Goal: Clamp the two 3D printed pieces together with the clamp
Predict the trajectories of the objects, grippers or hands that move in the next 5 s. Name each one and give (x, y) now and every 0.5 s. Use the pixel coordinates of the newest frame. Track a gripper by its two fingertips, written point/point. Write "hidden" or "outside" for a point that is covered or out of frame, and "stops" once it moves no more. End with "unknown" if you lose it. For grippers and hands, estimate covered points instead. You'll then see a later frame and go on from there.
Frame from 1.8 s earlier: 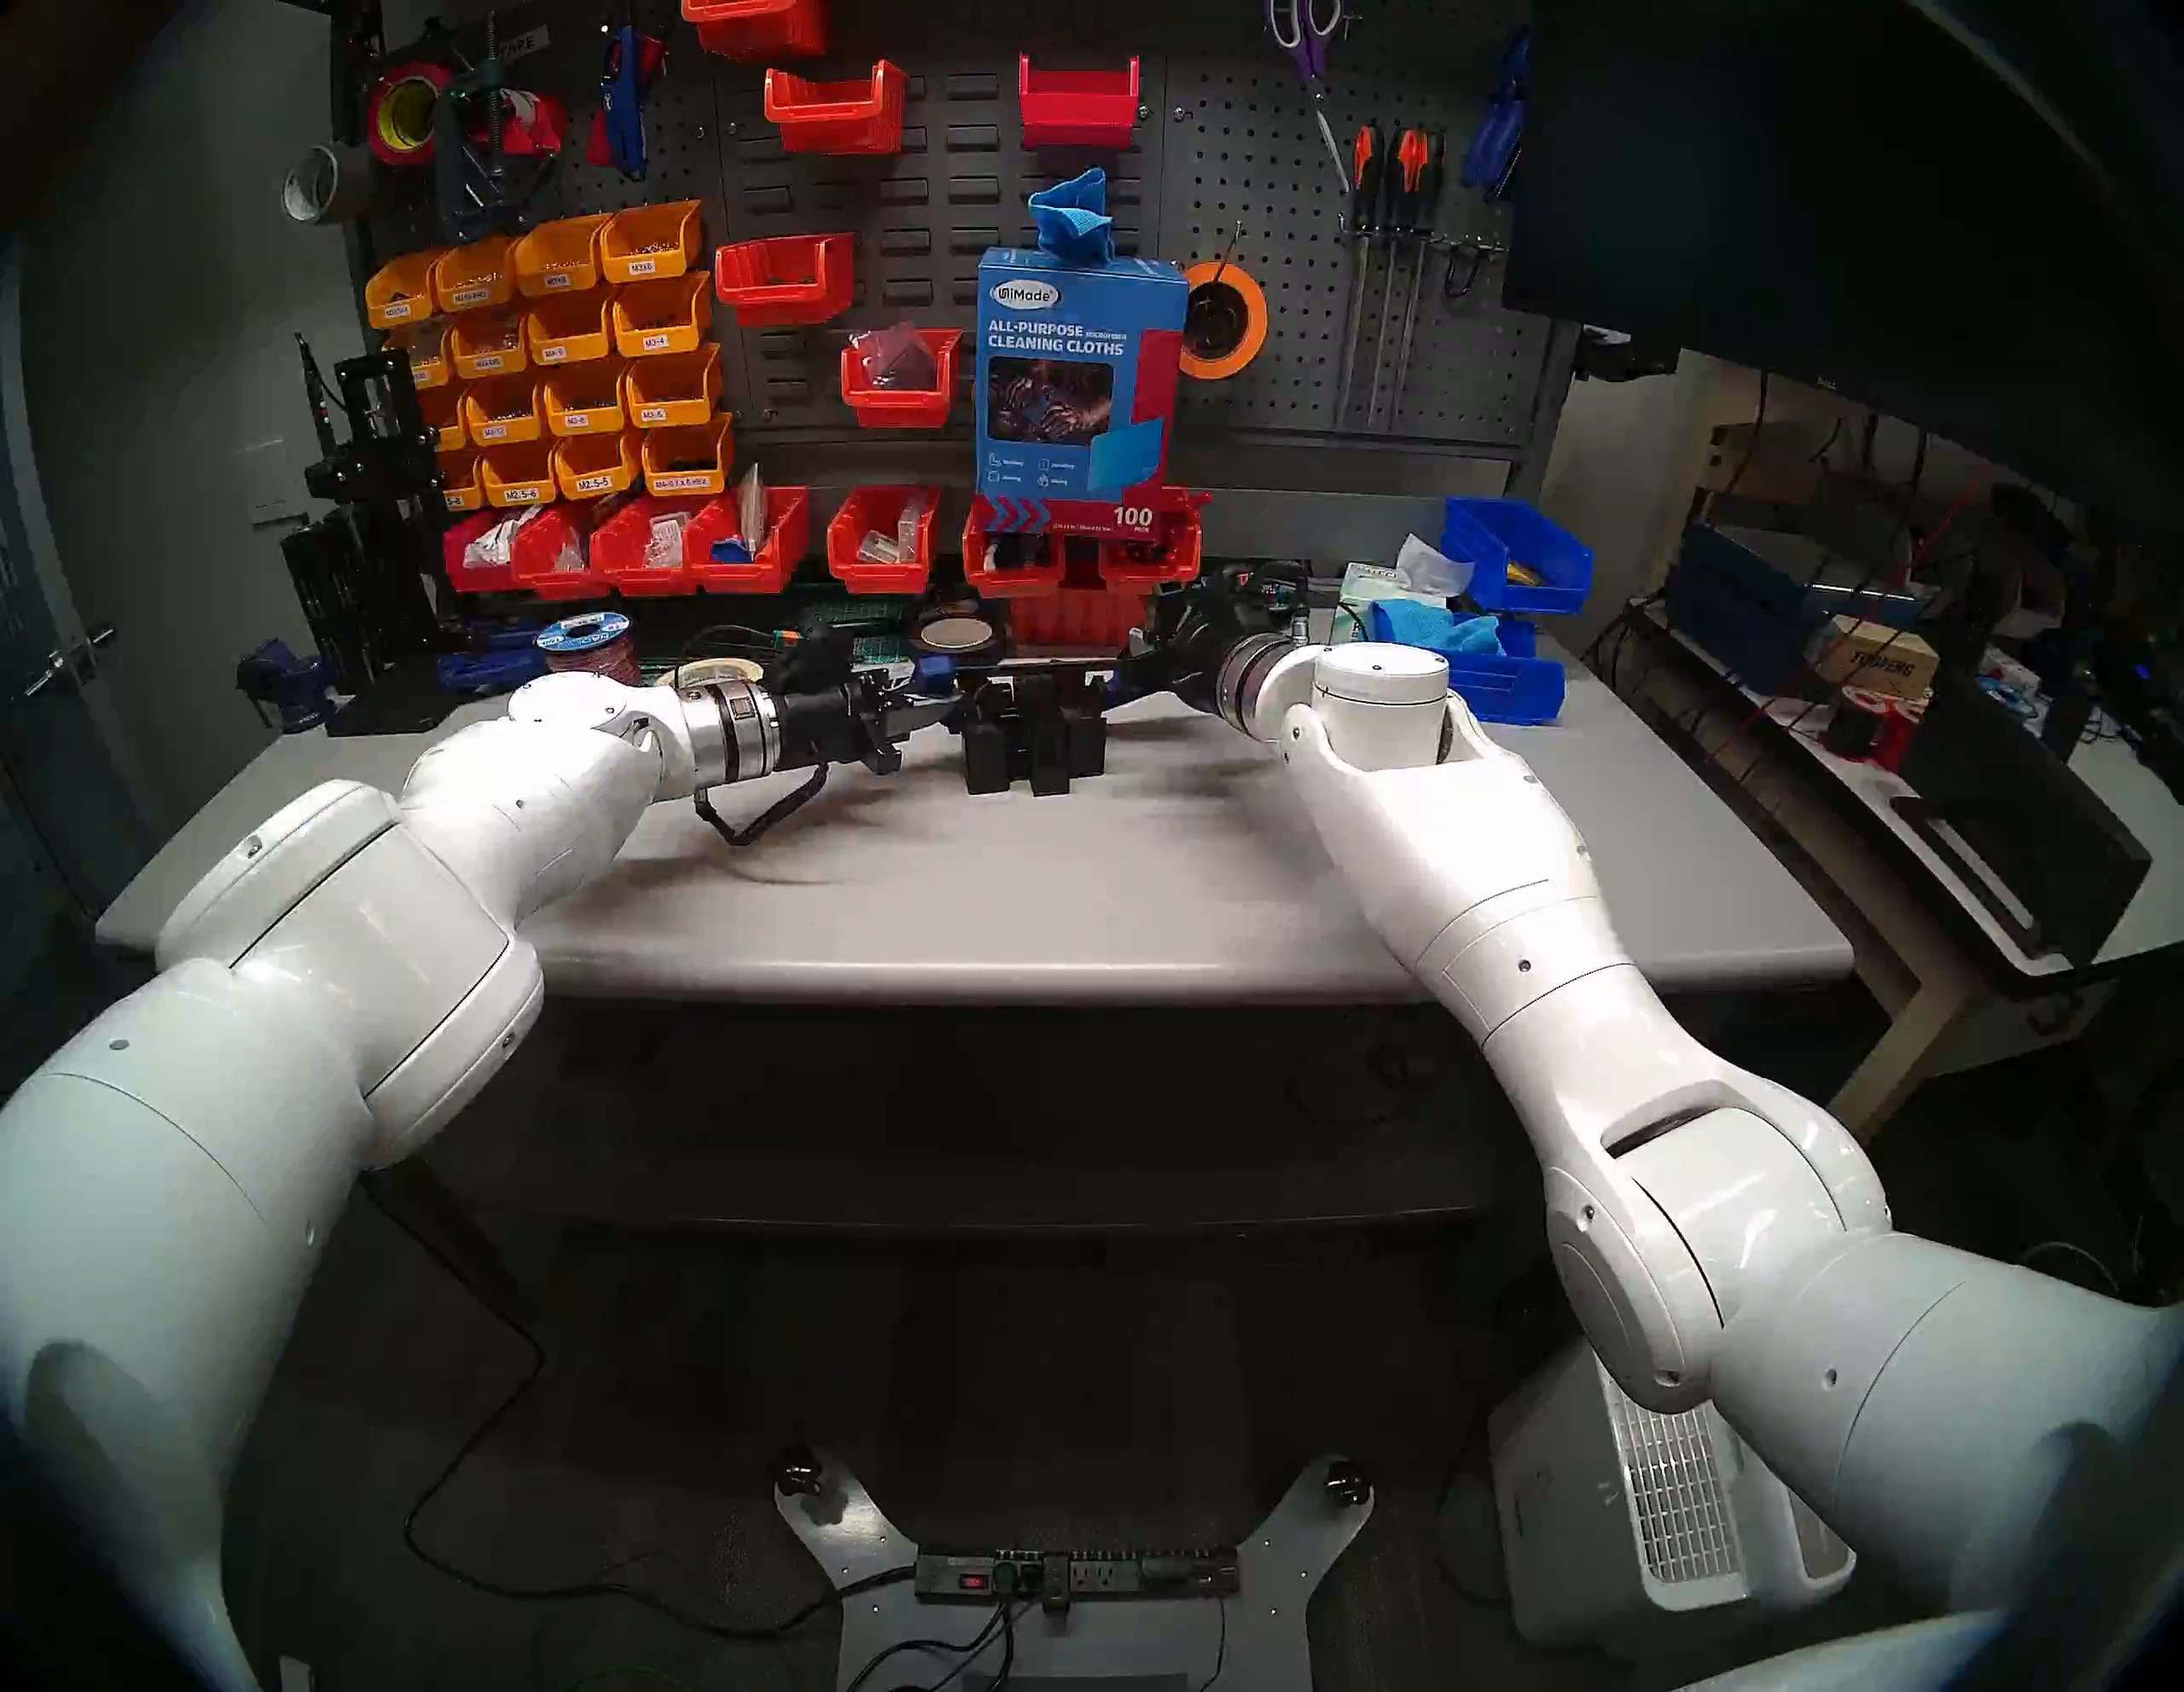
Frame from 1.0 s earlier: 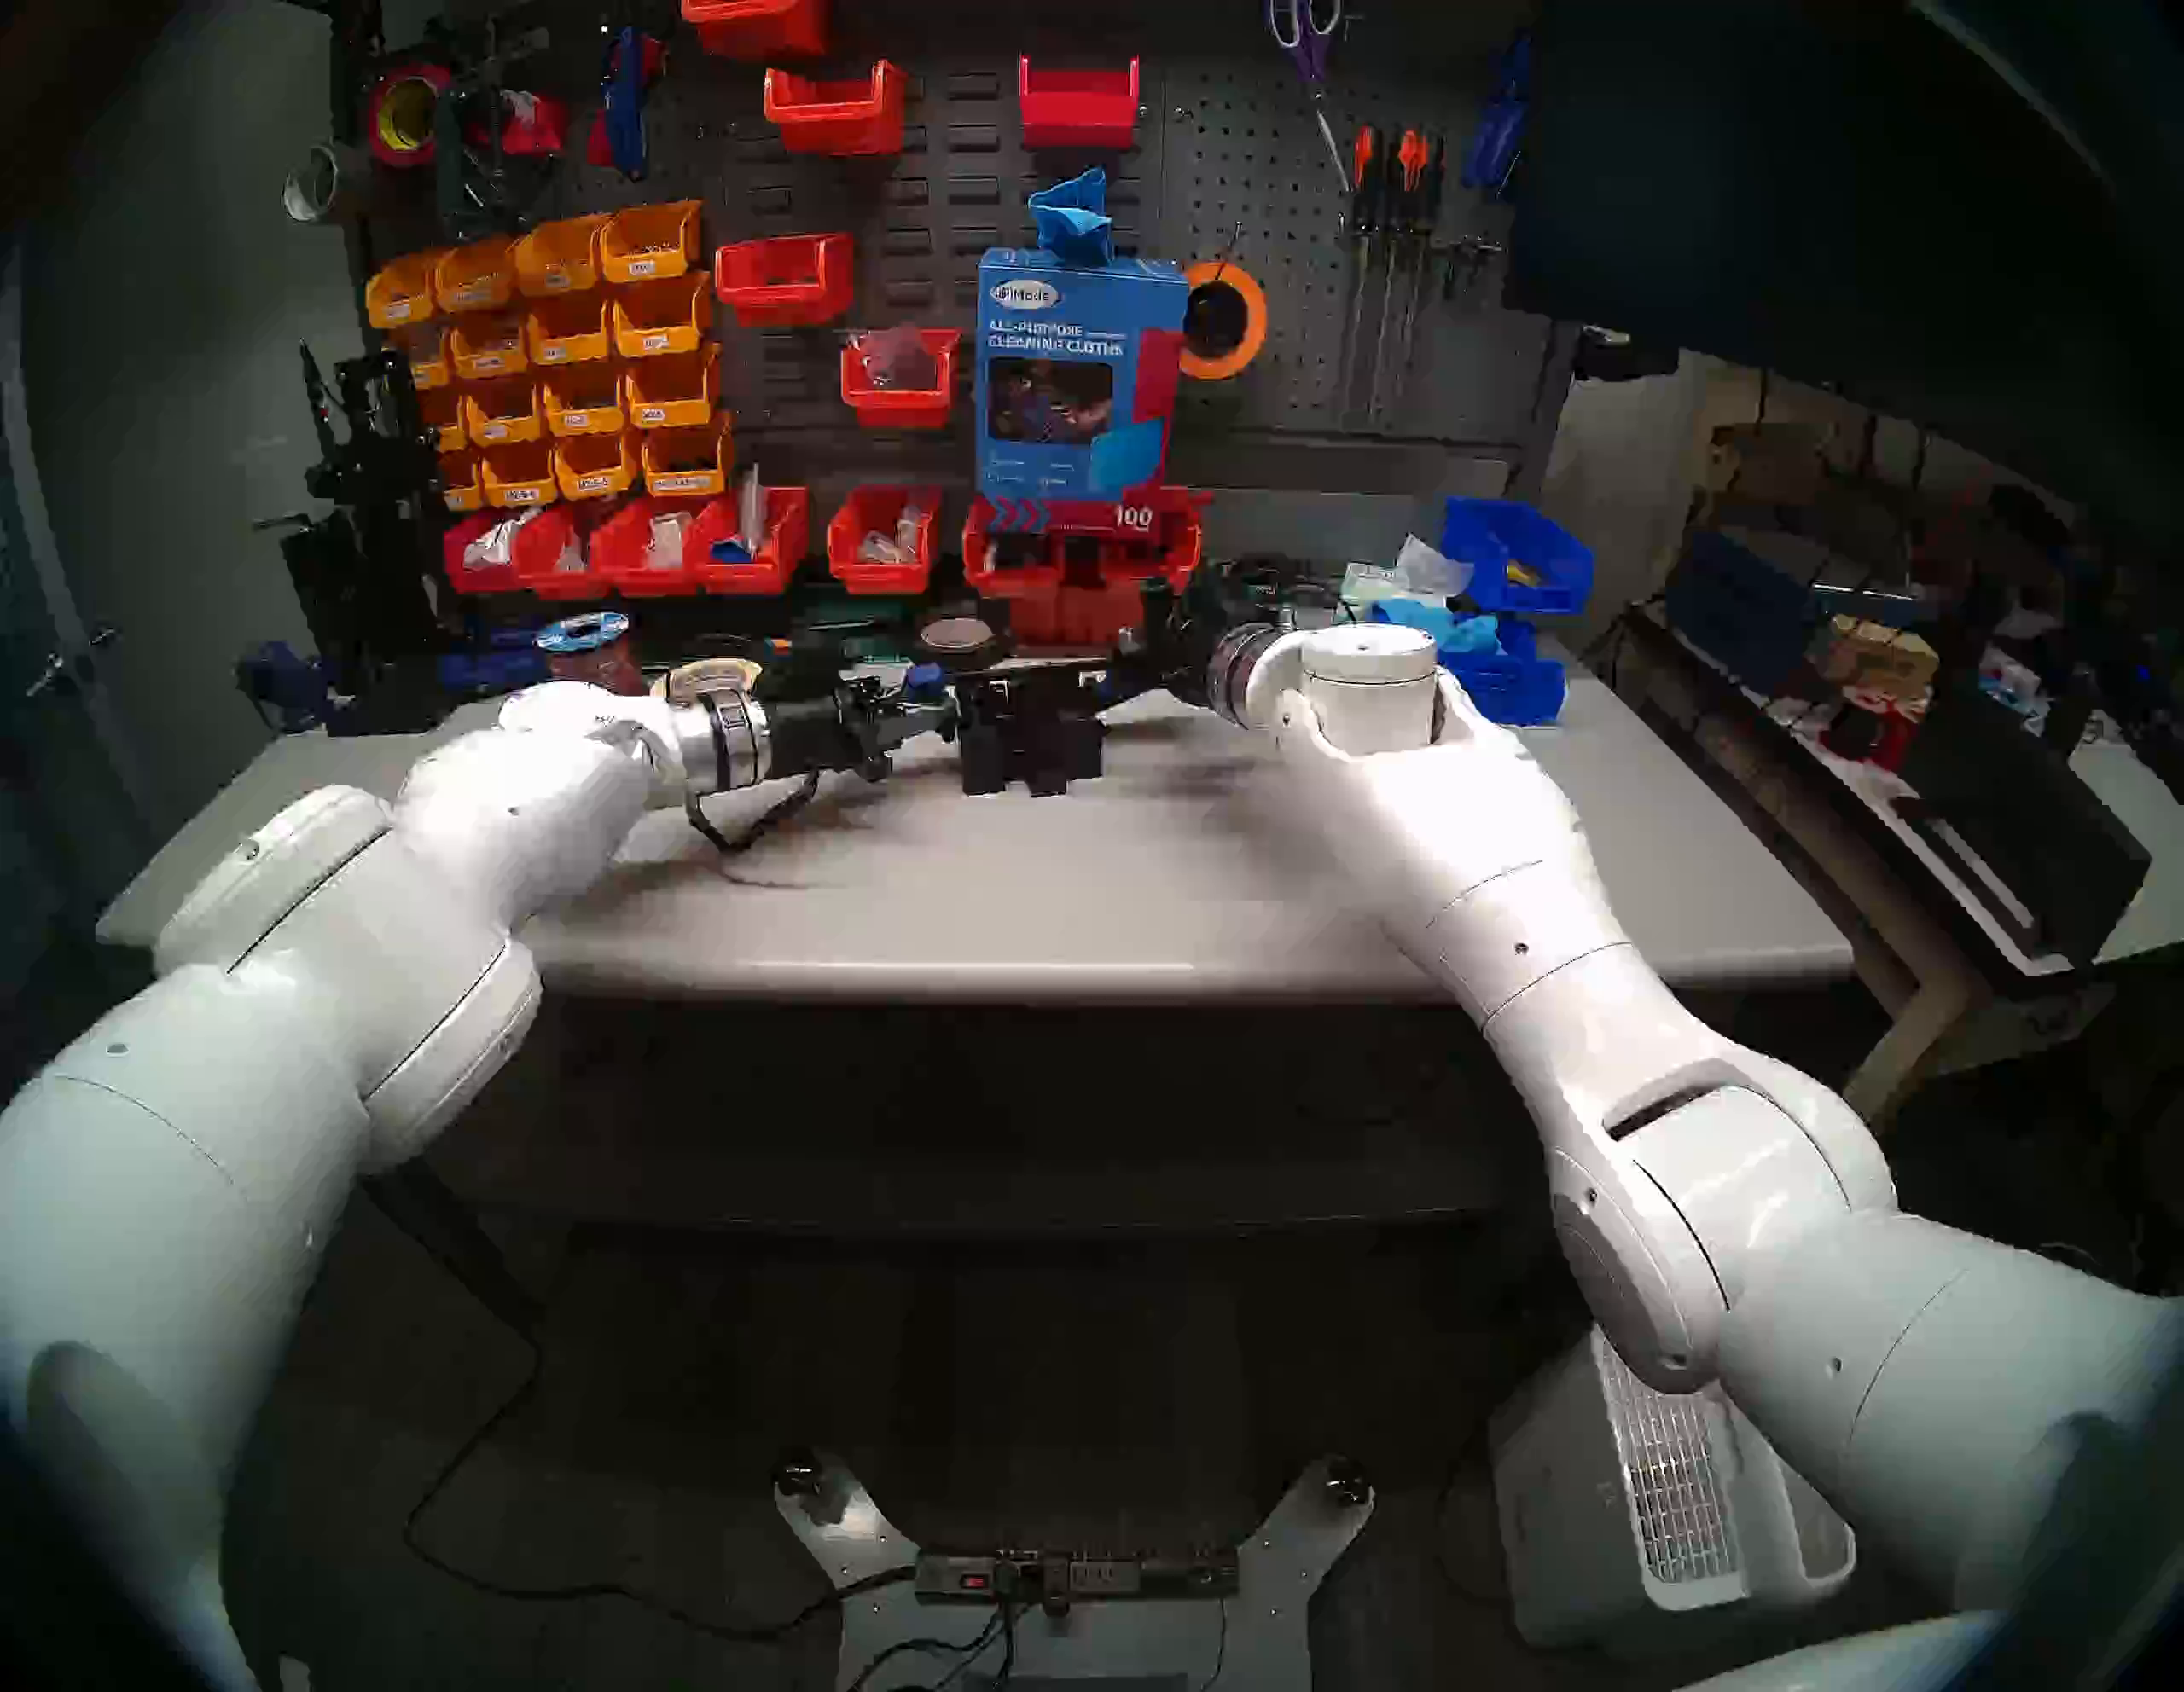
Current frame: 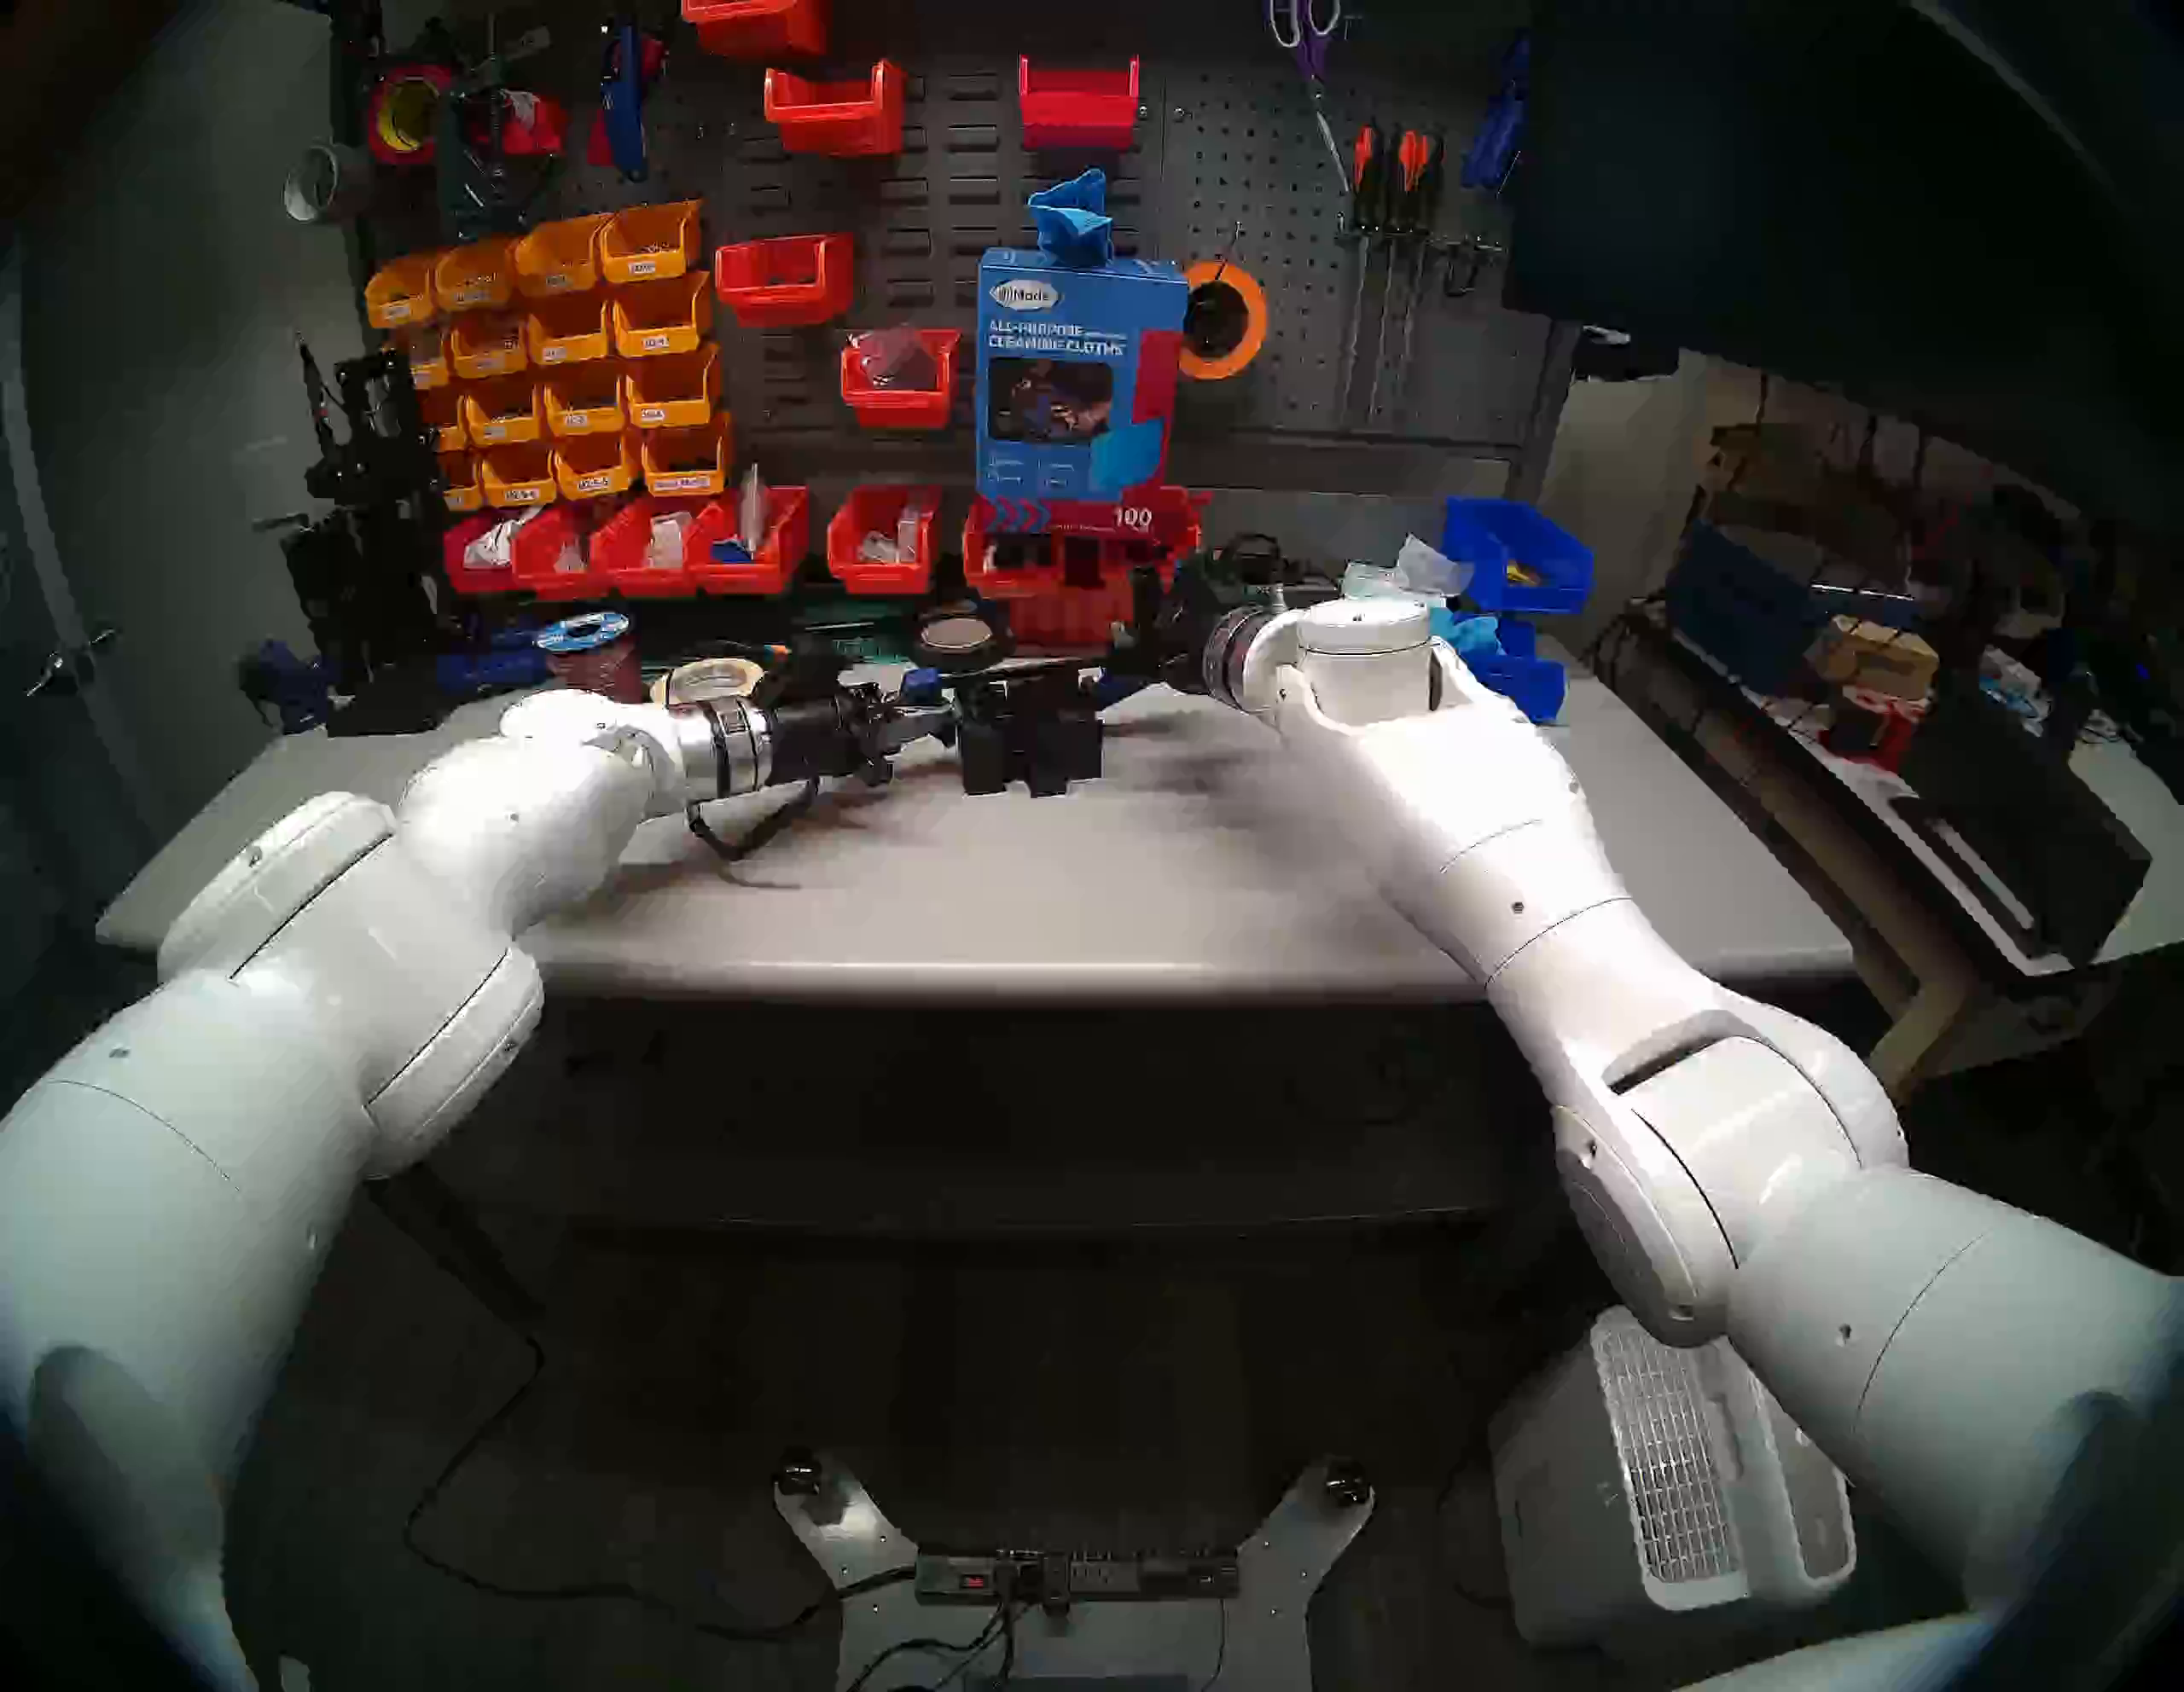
robot's right gripper: (1176, 631)/(1140, 638) (1172, 627)/(1136, 635) (1168, 625)/(1133, 633) (1162, 622)/(1127, 631) (1158, 621)/(1124, 629) (1157, 621)/(1124, 629) (1156, 620)/(1123, 628) (1154, 619)/(1121, 626) (1144, 618)/(1110, 624) stops

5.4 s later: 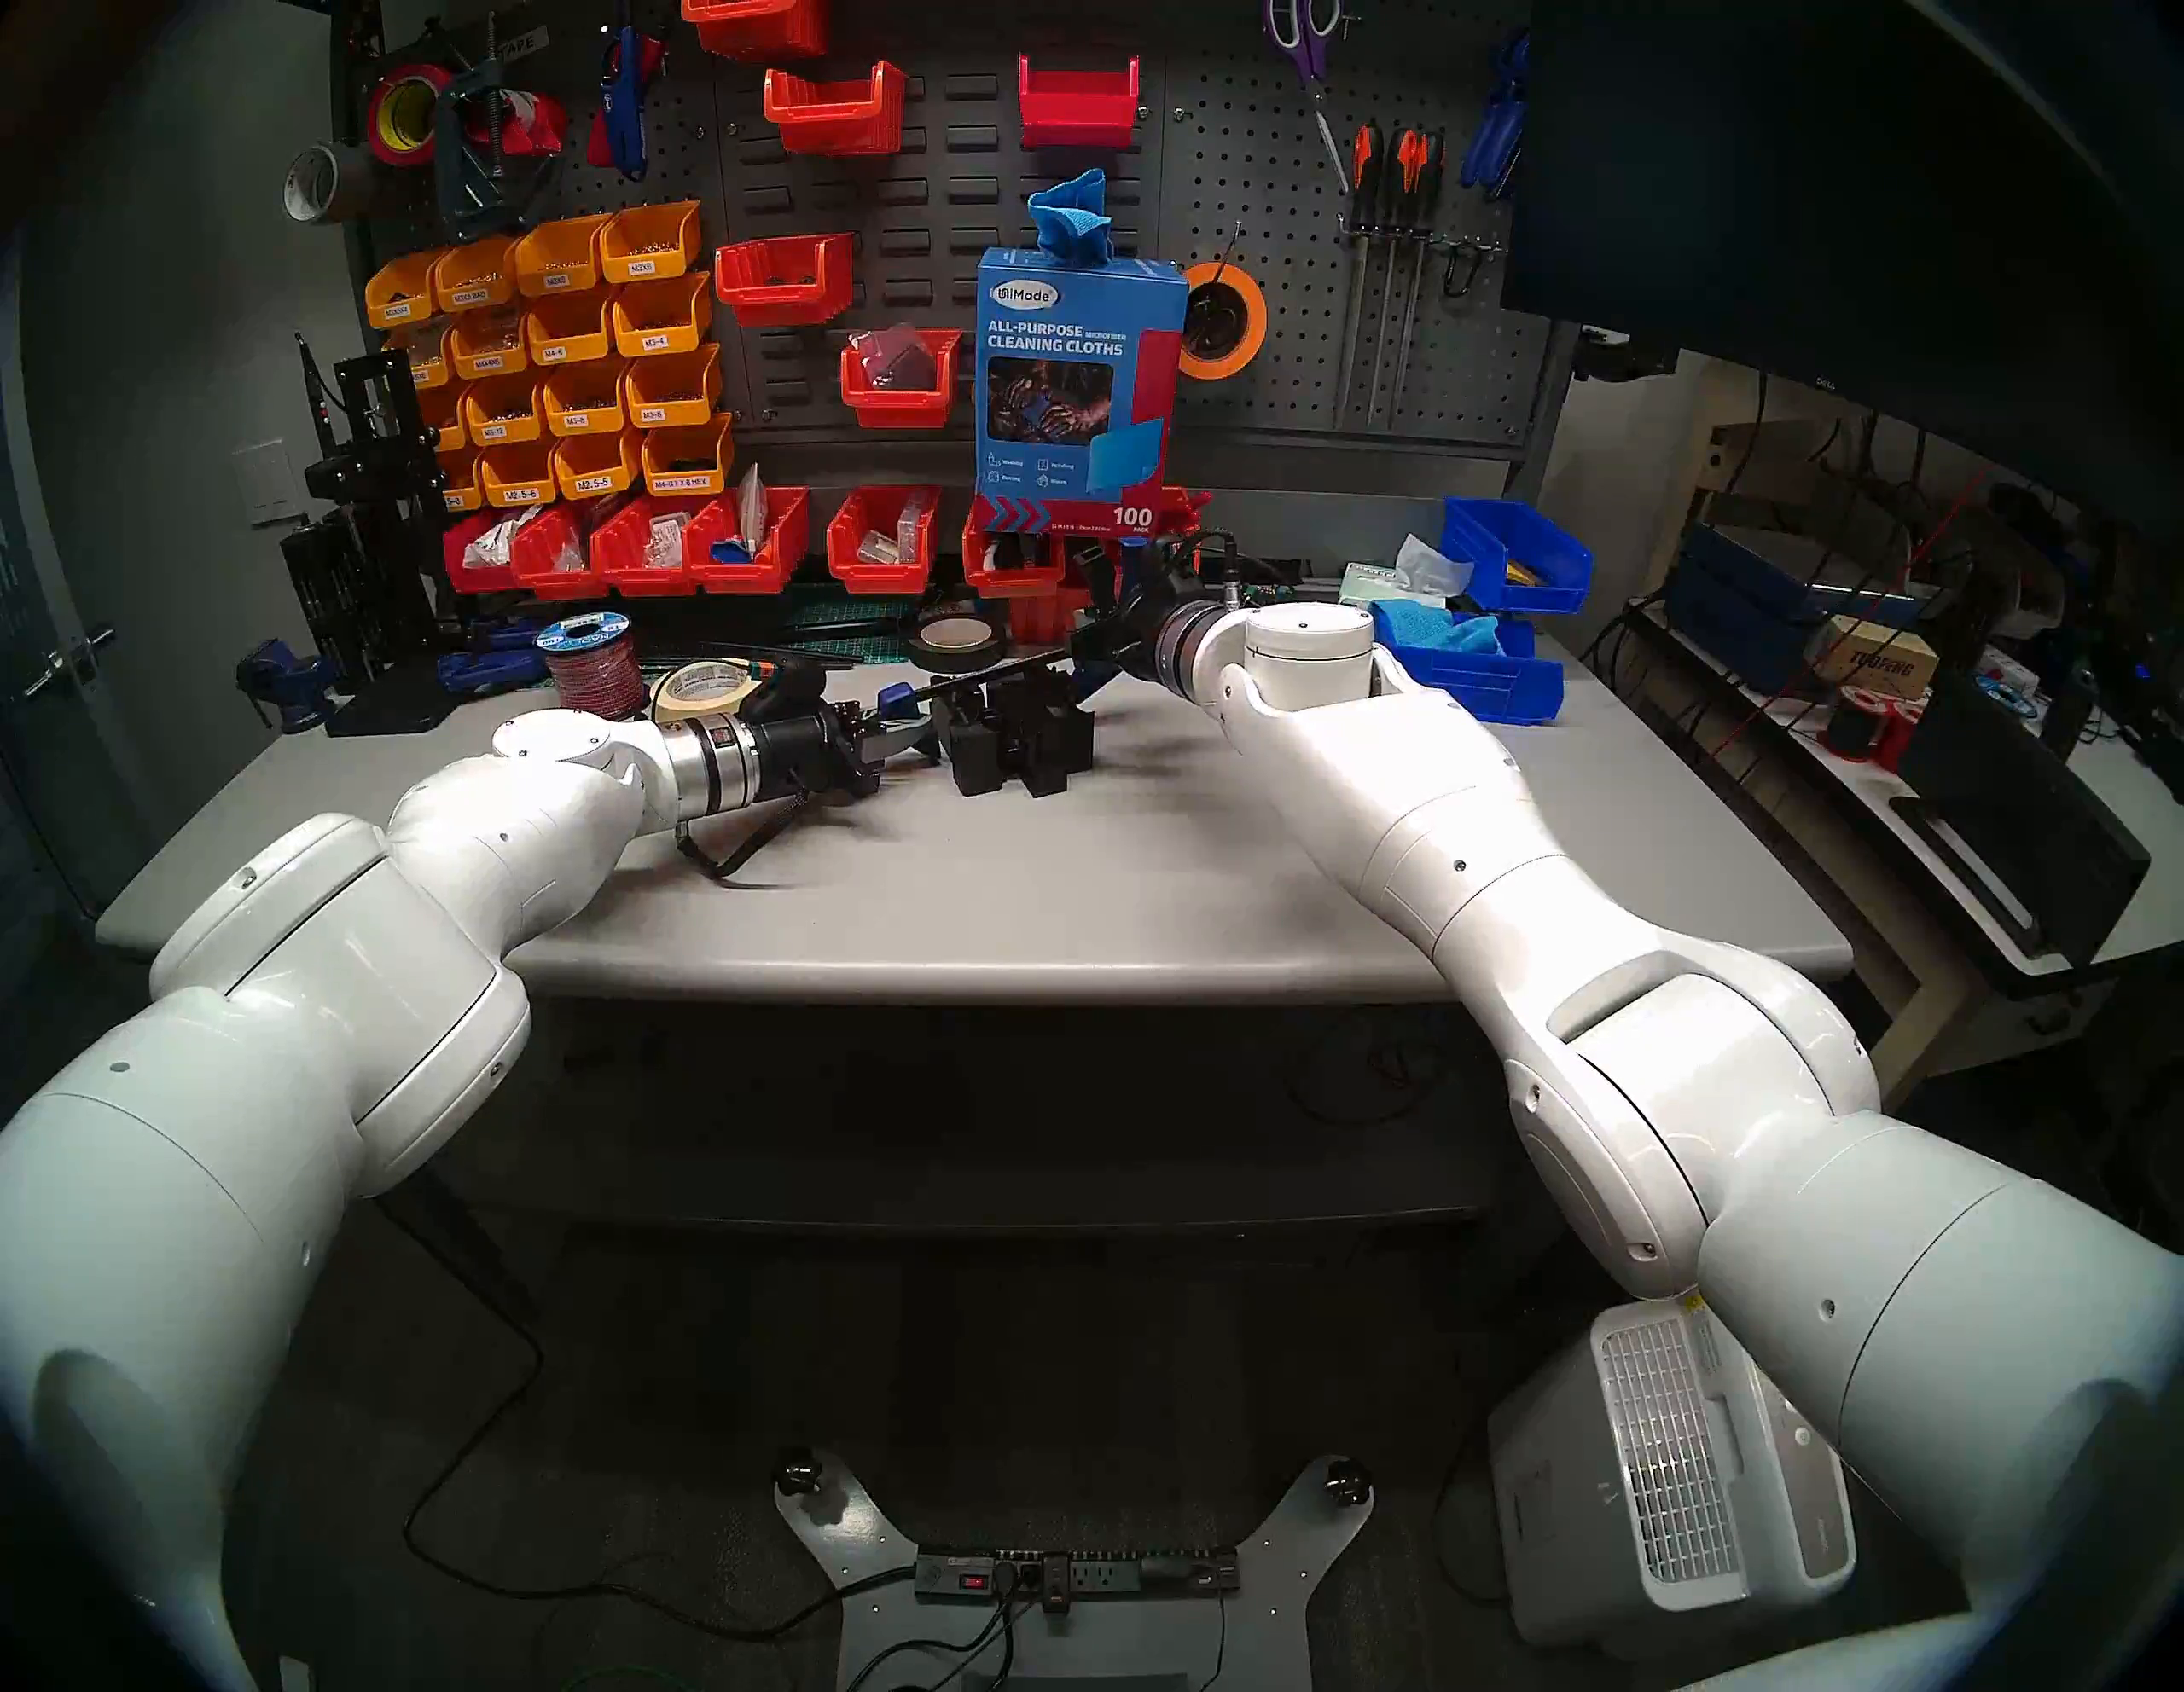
robot's left gripper: (882, 723)/(888, 728) (882, 711)/(887, 716) (869, 692)/(874, 697) (869, 687)/(874, 691) (868, 683)/(873, 687) (868, 679)/(873, 684) (867, 677)/(873, 681) (867, 678)/(873, 681) (866, 693)/(871, 697) (863, 704)/(868, 707) (860, 711)/(866, 715)
robot's right gripper: (1133, 617)/(1099, 622) (1139, 621)/(1105, 625) (1137, 633)/(1104, 634) (1139, 637)/(1106, 638) (1140, 642)/(1108, 641) stops

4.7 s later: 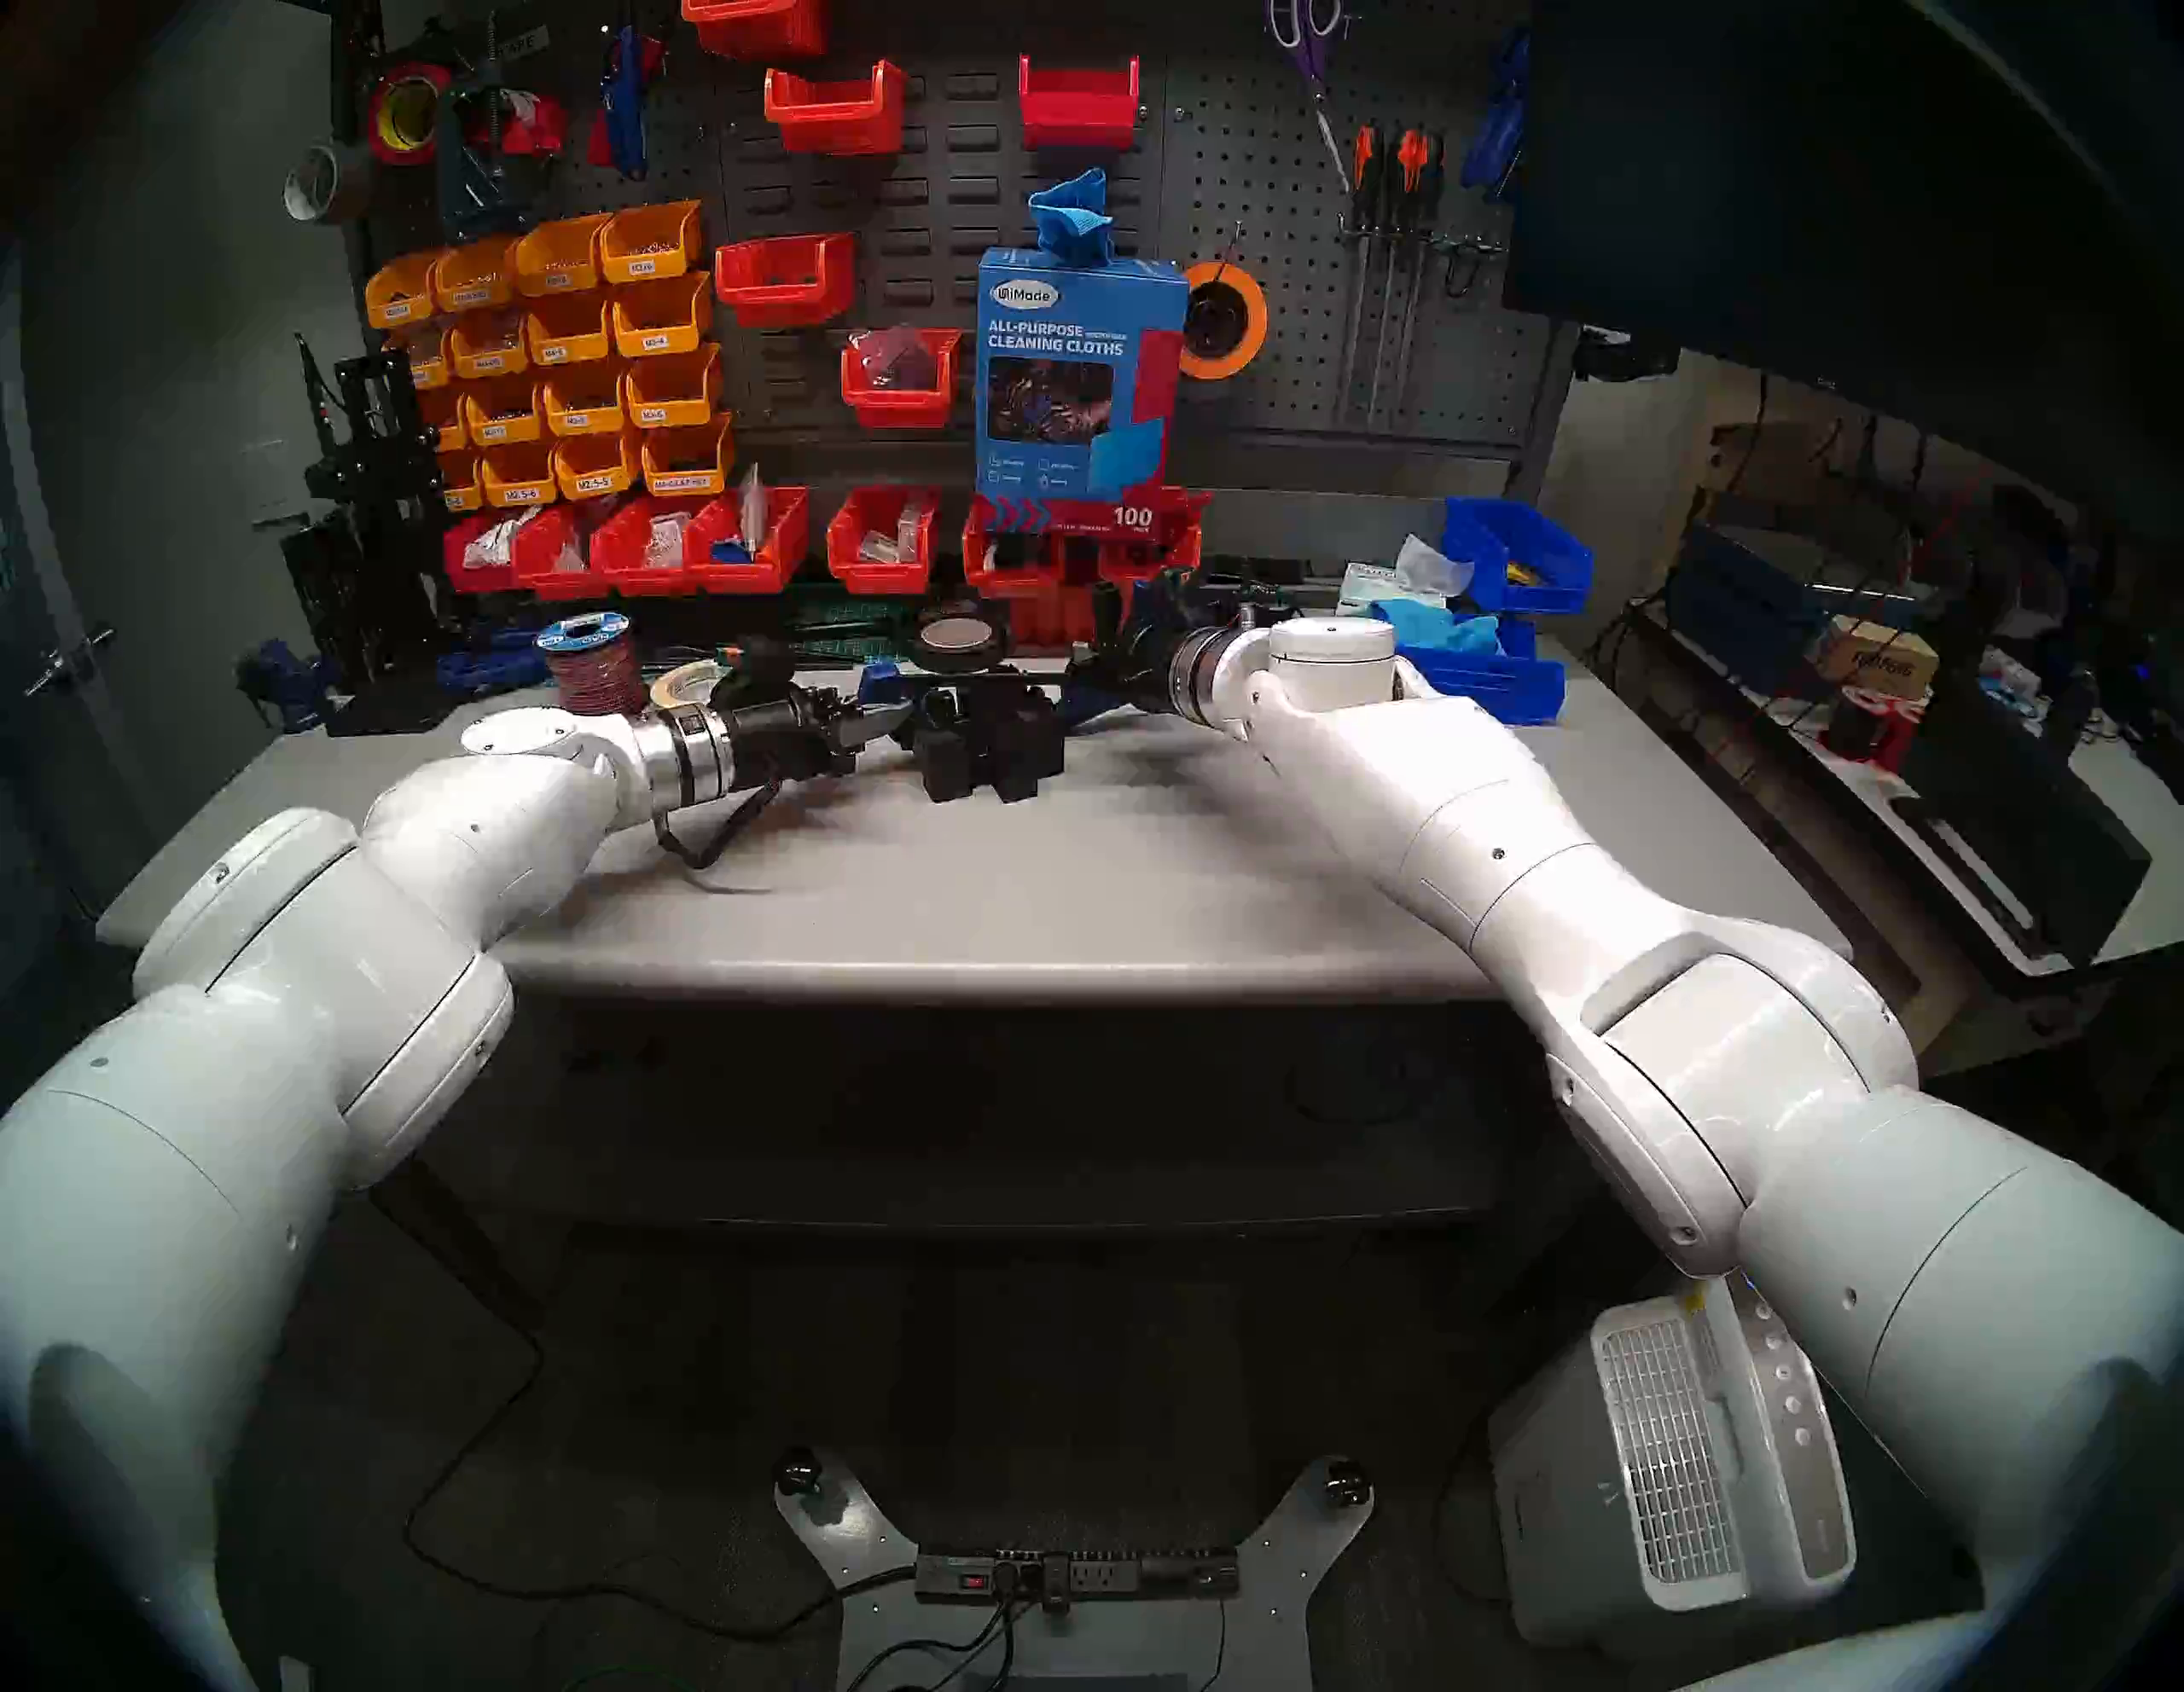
black and blue bar clamp: (1020, 682) (1017, 682) (1014, 682) (1011, 682) (1007, 682) (1001, 682) (997, 682) (992, 684) (987, 686) stops
robot's right gripper: (1131, 654)/(1100, 657) (1127, 650)/(1095, 655) (1123, 648)/(1091, 653) (1120, 646)/(1088, 651) (1118, 645)/(1085, 650) (1114, 643)/(1081, 648) (1109, 642)/(1076, 647) (1104, 641)/(1071, 647) stops

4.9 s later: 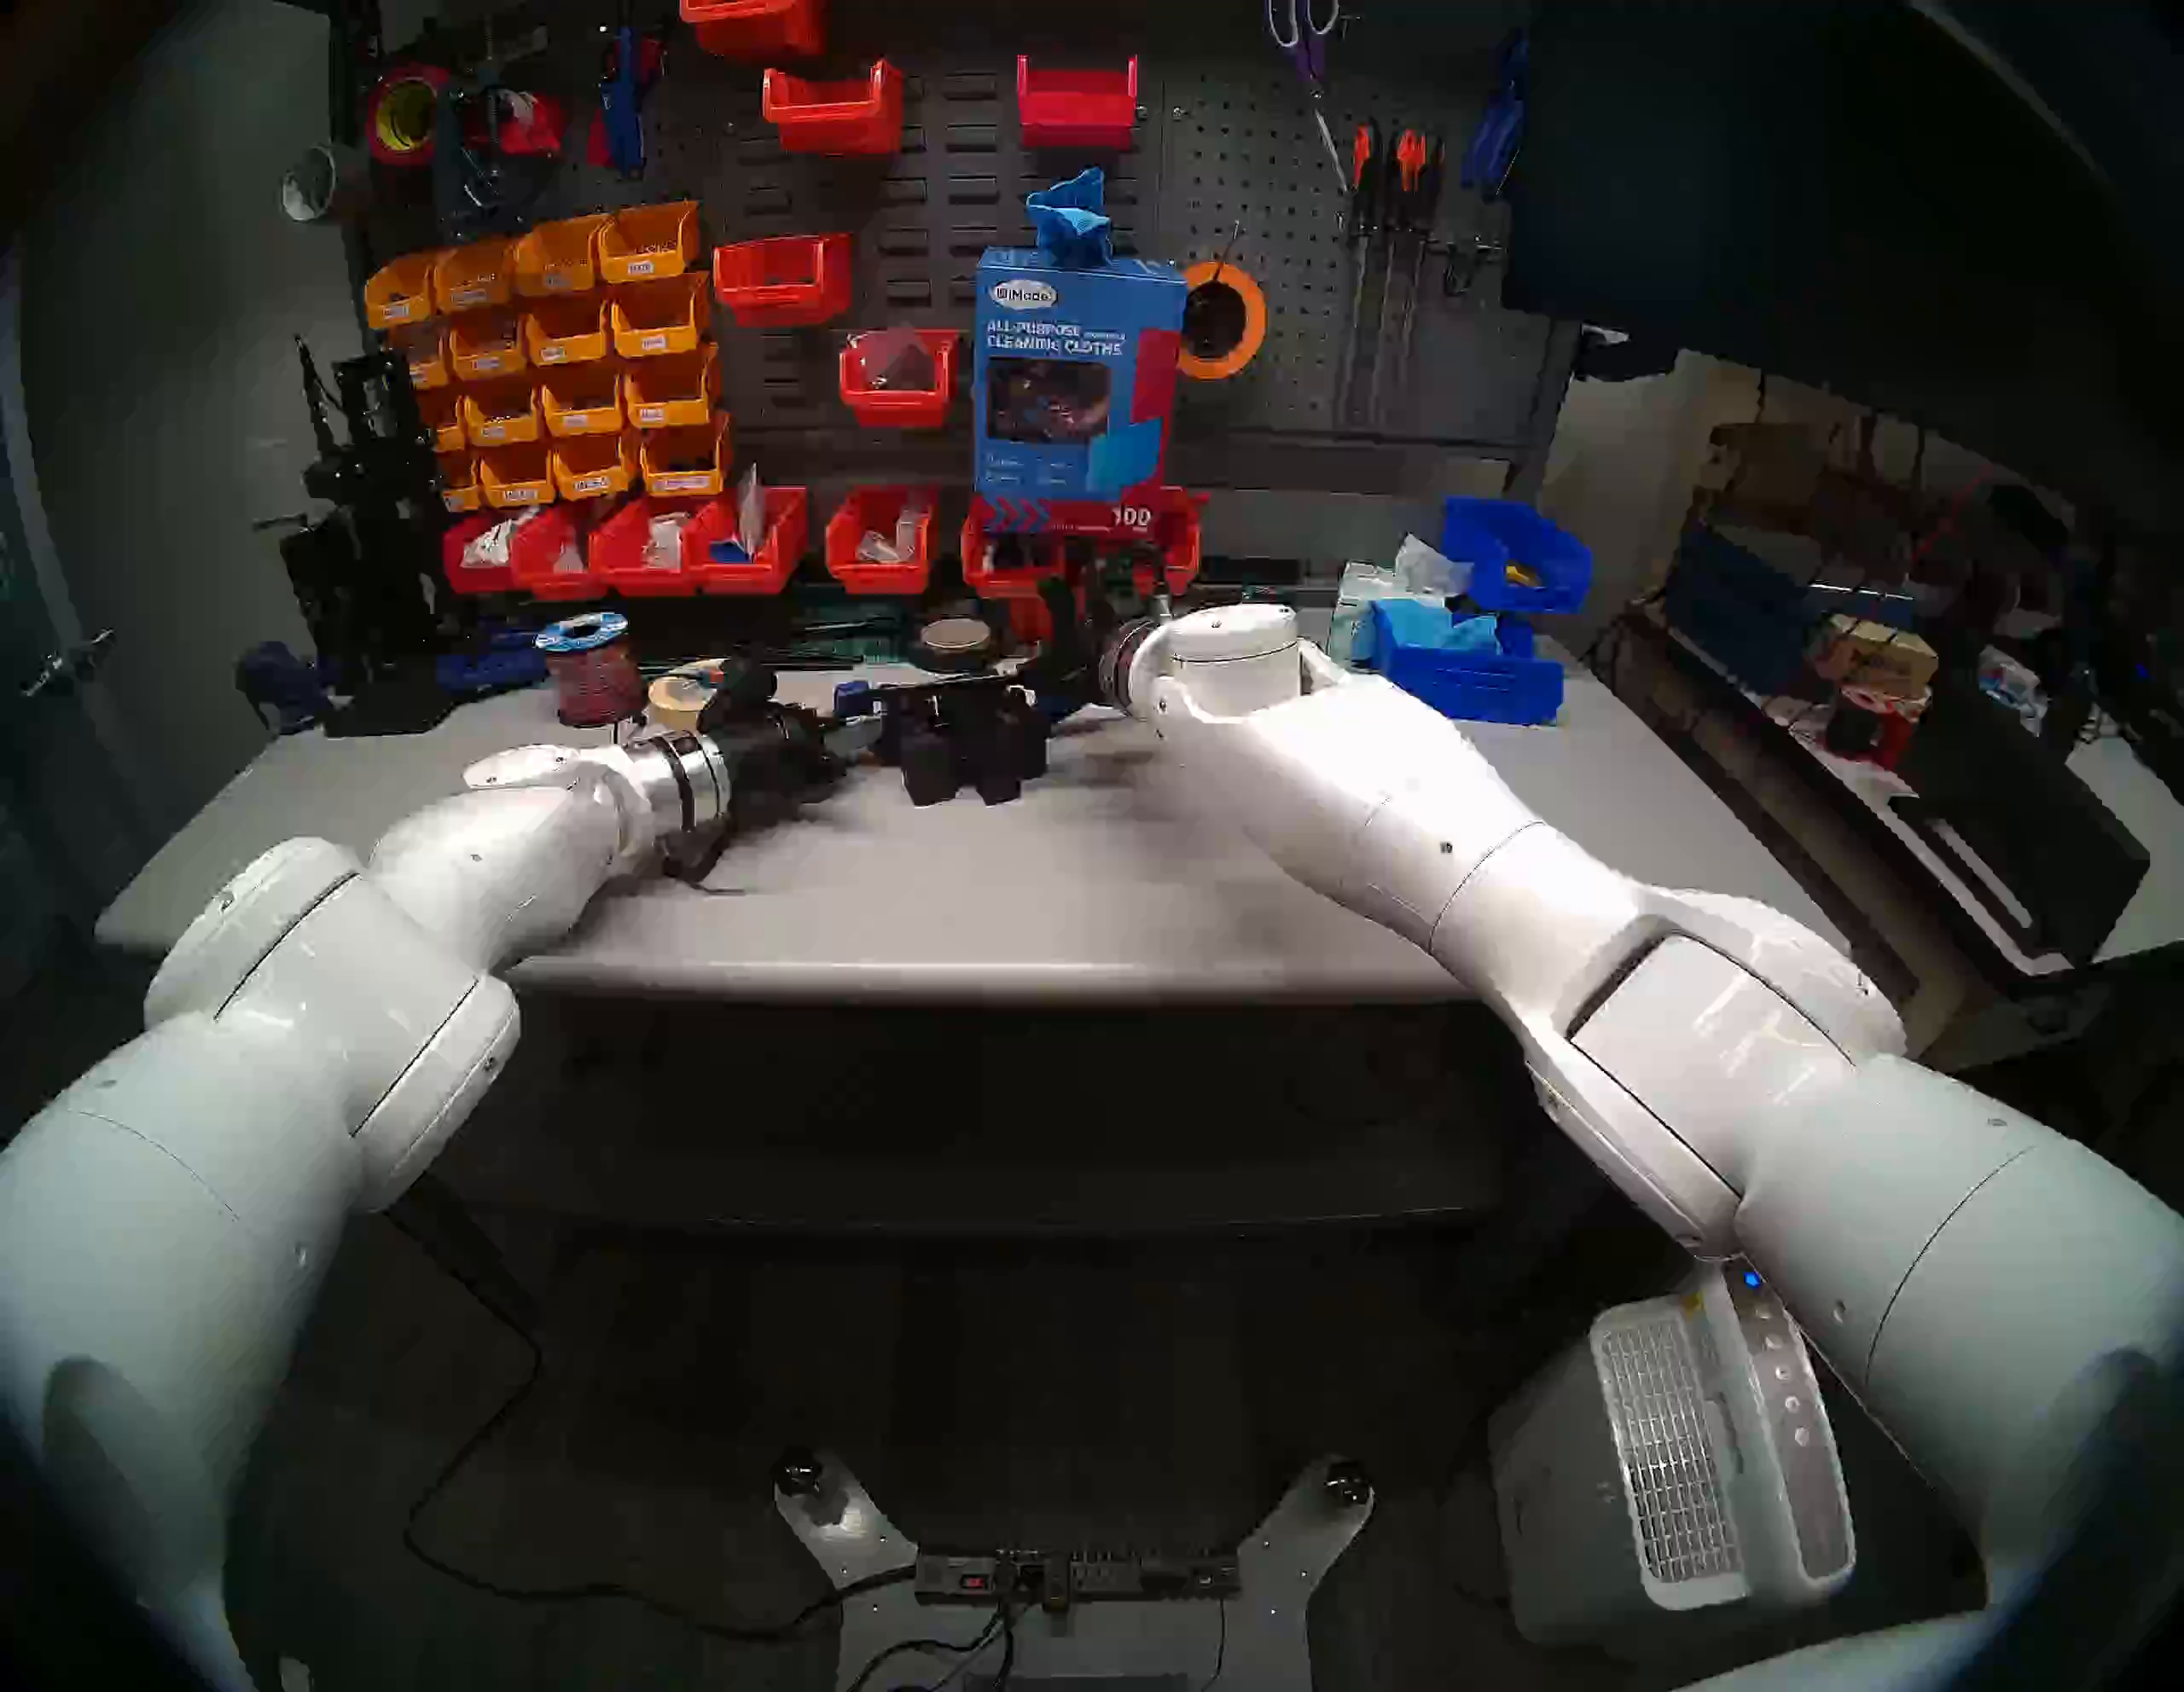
black and blue bar clamp: (976, 689) (969, 690) (963, 692) (956, 694) (945, 697) (931, 700) (922, 701) (913, 702) (905, 704) stops
black 3D printed piece: (932, 744) (924, 745) (916, 746) (907, 748) (894, 750) (880, 751) (869, 754) (859, 757) stops
black 3D printed piece: (1003, 740) (994, 742) (985, 743) (977, 745) (966, 747) (951, 748) (941, 751) (930, 753) stops
robot's left gripper: (842, 722)/(848, 724) (838, 722)/(844, 725) (833, 724)/(839, 726) (827, 725)/(833, 727) (819, 726)/(825, 728) (801, 729)/(807, 731) (790, 731)/(796, 734) (782, 733)/(789, 735) stops
robot's right gripper: (1091, 644)/(1056, 651) (1084, 645)/(1049, 653) (1079, 647)/(1044, 655) (1073, 648)/(1038, 657) (1066, 651)/(1030, 659) (1050, 655)/(1013, 663) (1040, 659)/(1003, 667) (1034, 662)/(996, 670) stops

